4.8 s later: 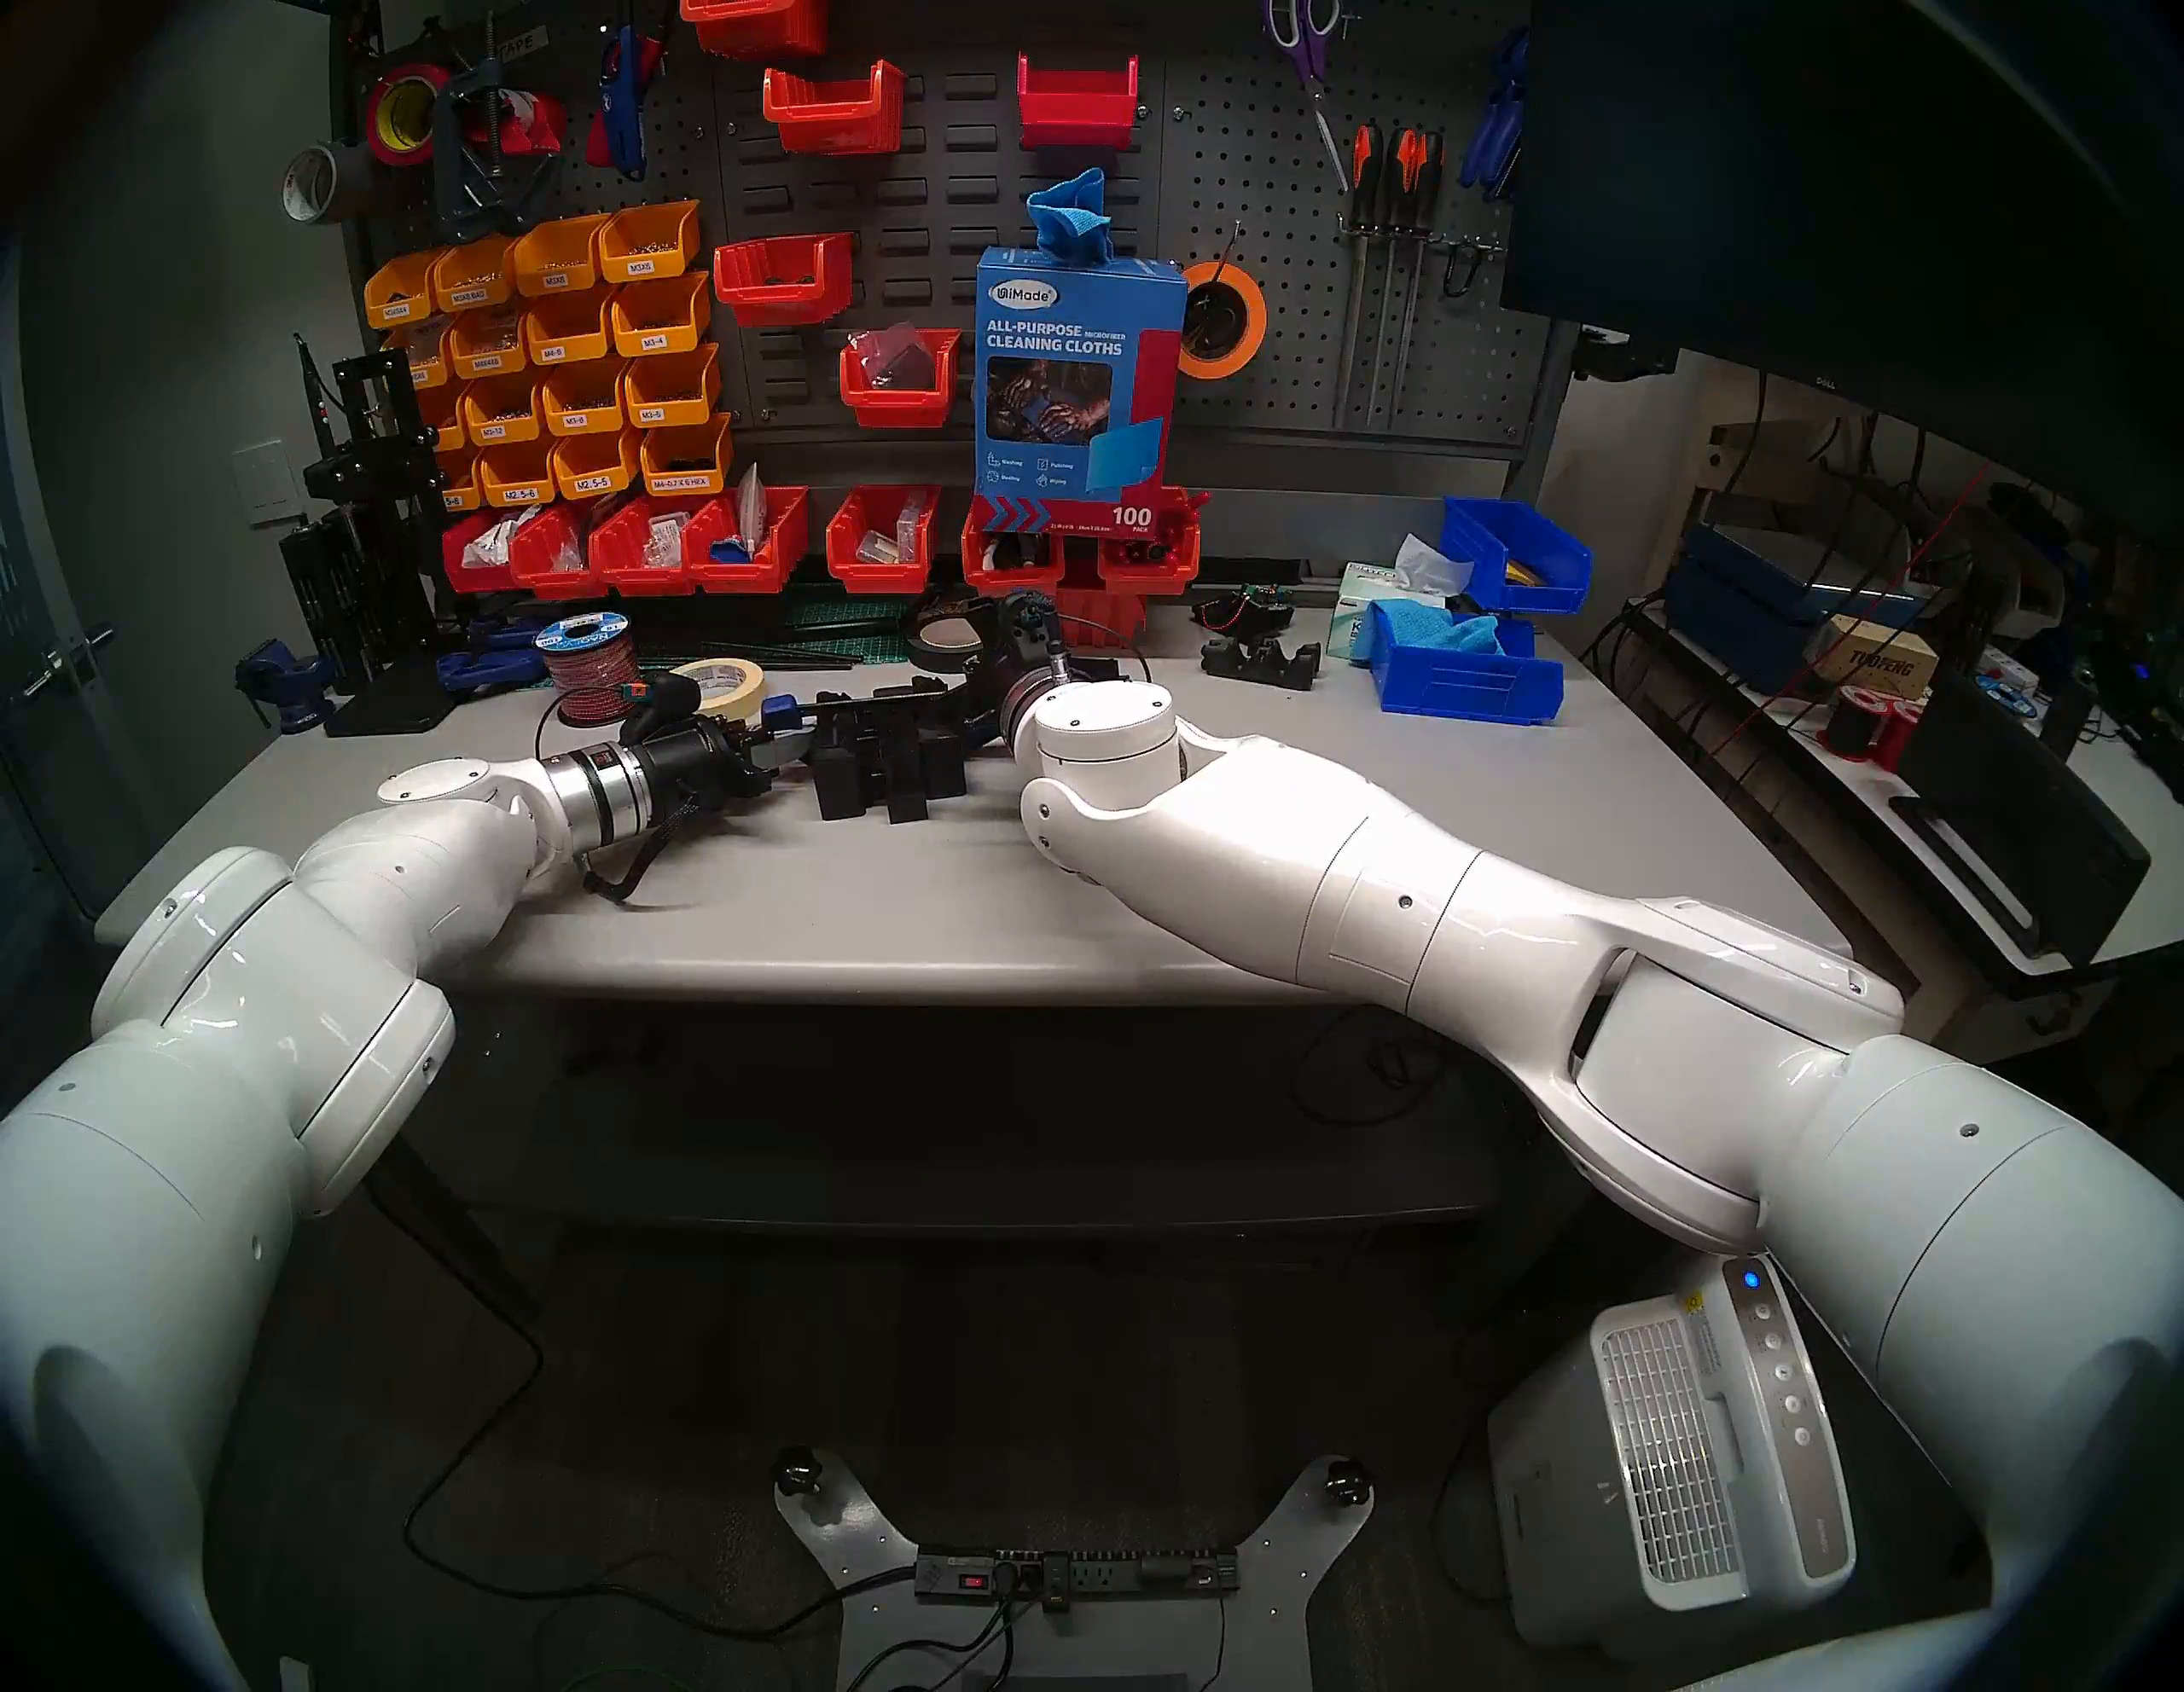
robot's left gripper: (771, 734)/(778, 737) (769, 734)/(775, 737) (766, 734)/(773, 737) (764, 734)/(771, 737) (763, 734)/(769, 737) (761, 734)/(768, 736) (757, 731)/(769, 736) (724, 723)/(765, 736) stops

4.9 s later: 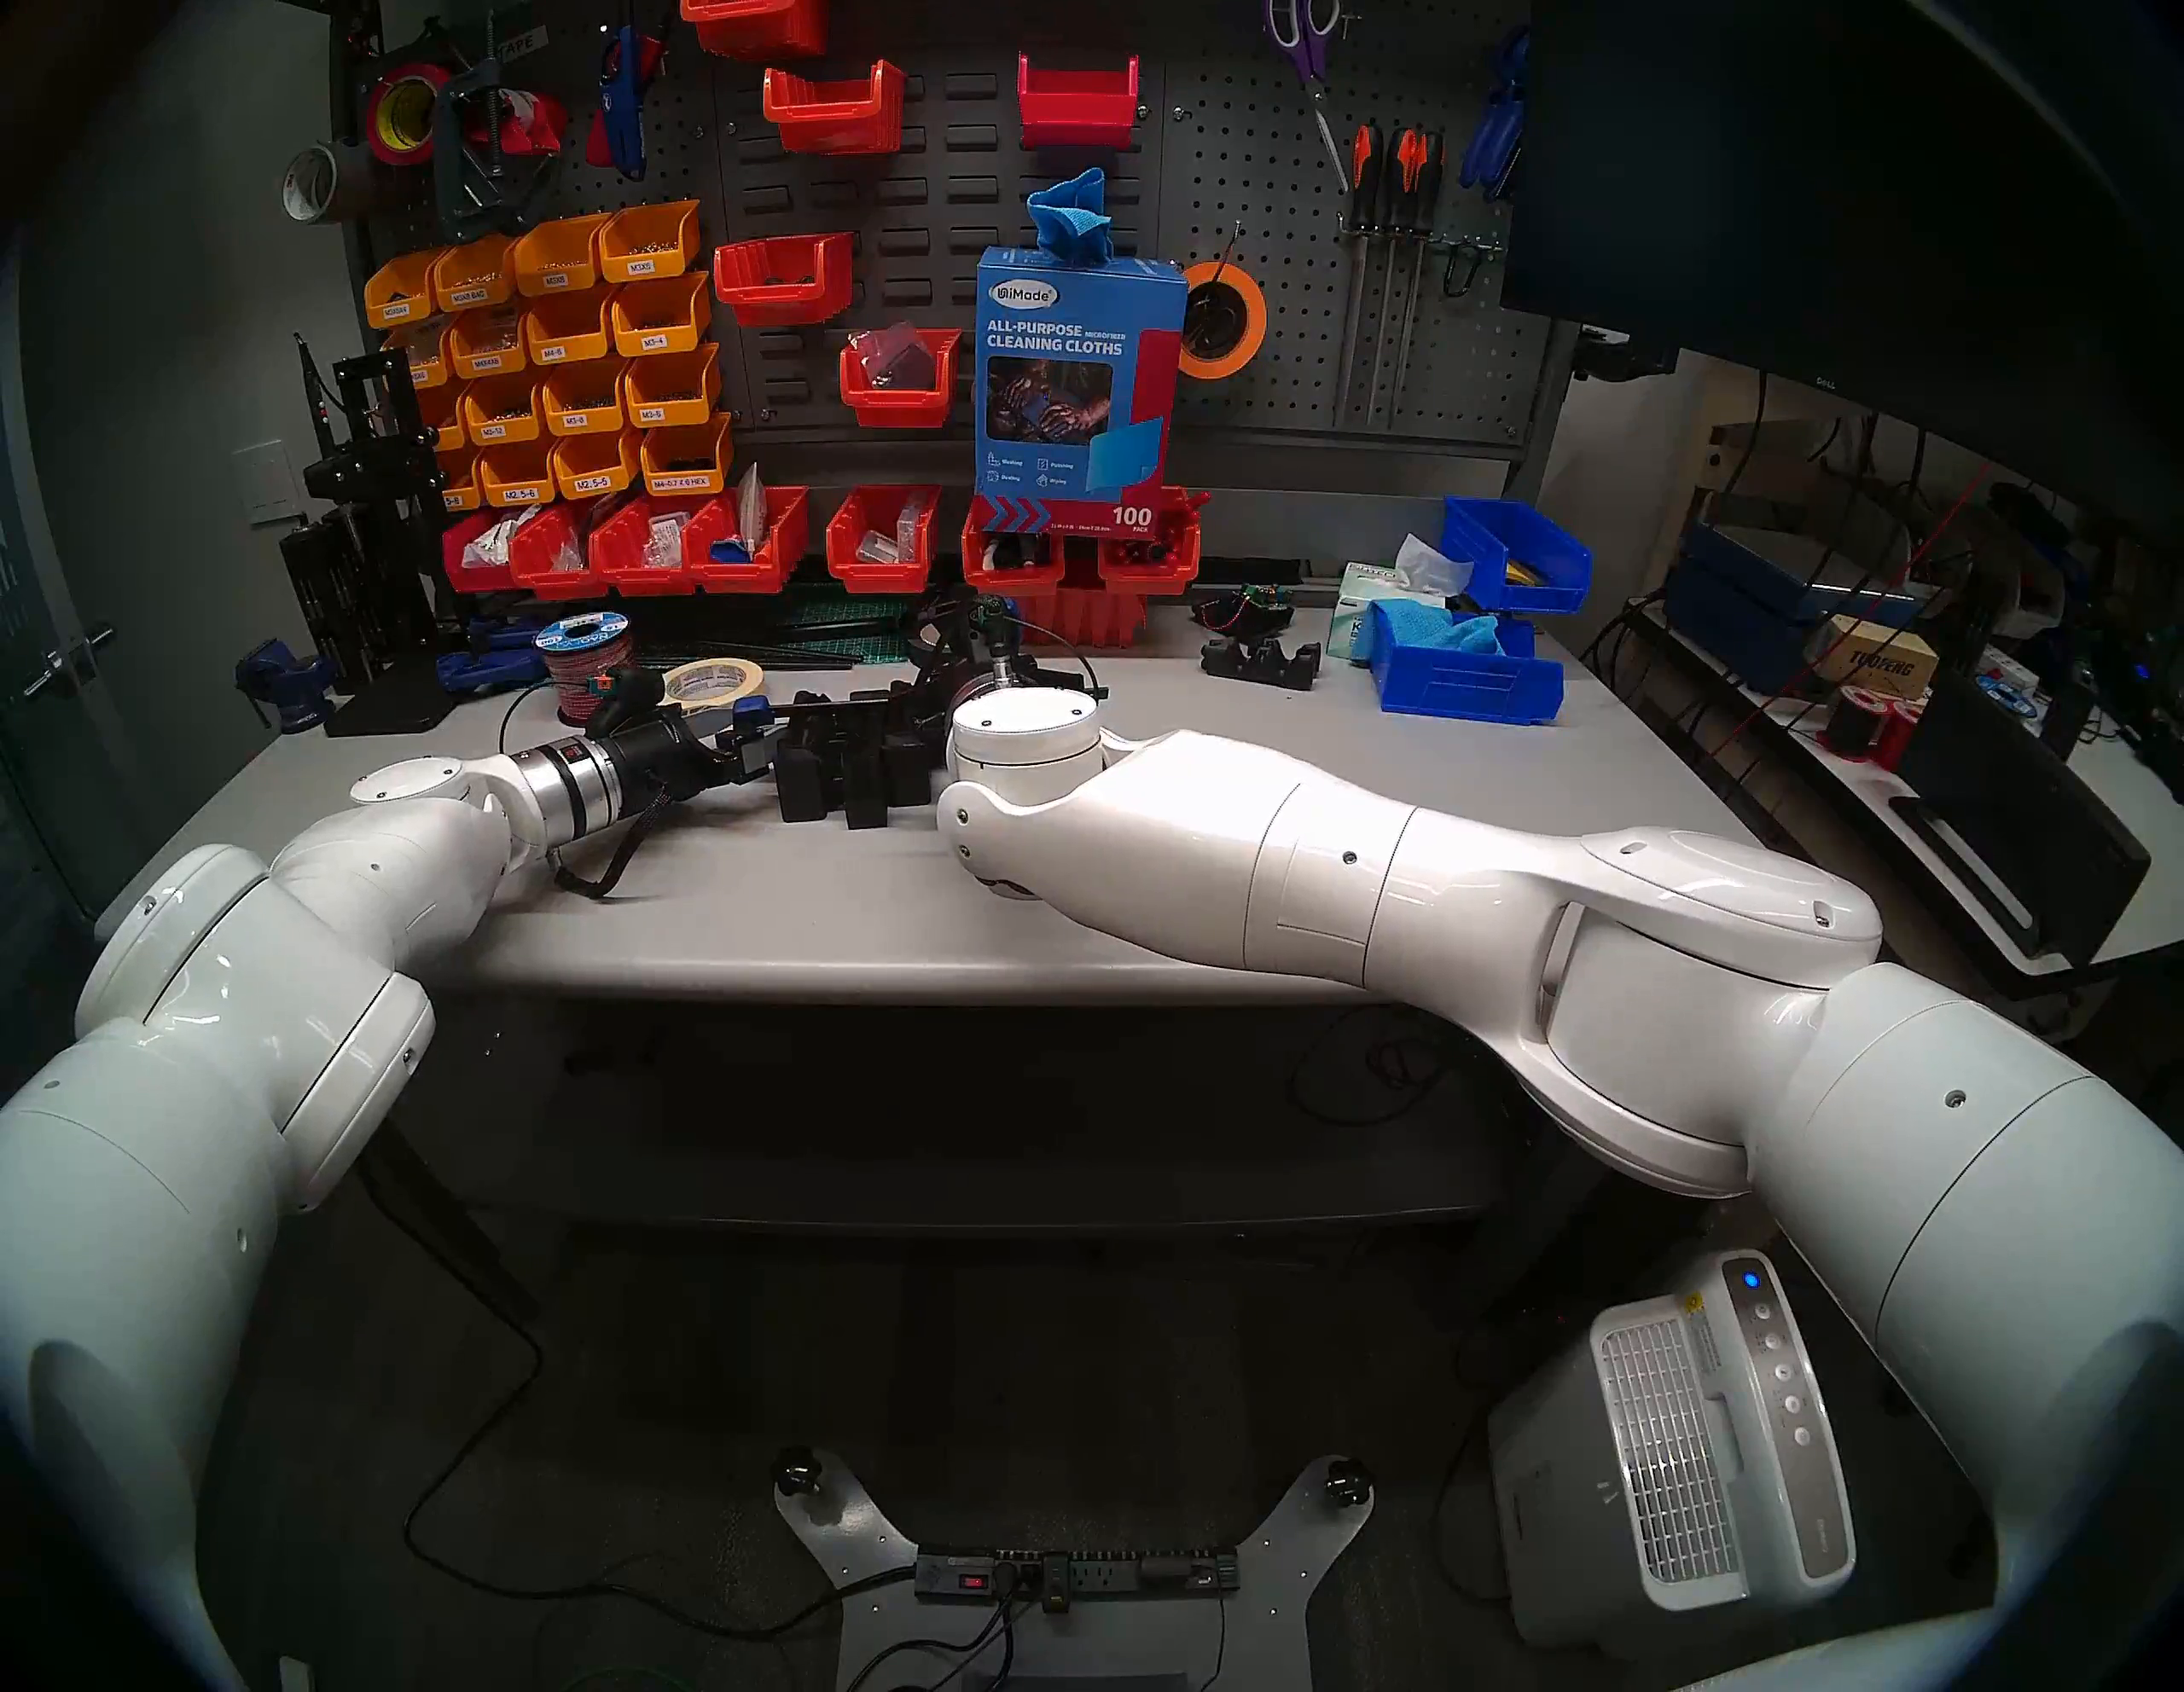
black and blue bar clamp: (860, 706) (855, 706) (850, 706) (839, 703) (831, 703) (823, 701) (816, 699) (809, 699) stops
black 3D printed piece: (809, 764) (802, 764) (795, 764) (778, 761) (769, 761) (758, 761) (748, 760) (741, 759) stops
black 3D printed piece: (880, 761) (874, 761) (867, 761) (850, 761) (841, 761) (830, 761) (820, 761) (812, 761) stops
robot's left gripper: (712, 717)/(759, 733) (705, 713)/(753, 731) (699, 708)/(747, 727) (699, 705)/(744, 726) (715, 710)/(727, 716) (703, 706)/(717, 713) (695, 705)/(708, 711) (689, 705)/(702, 711) stops
robot's right gripper: (993, 676)/(953, 680) (988, 678)/(947, 681) (983, 679)/(942, 681) (975, 680)/(935, 682) (965, 683)/(924, 684) (955, 685)/(914, 685) (947, 686)/(906, 685) (940, 686)/(900, 684) stops

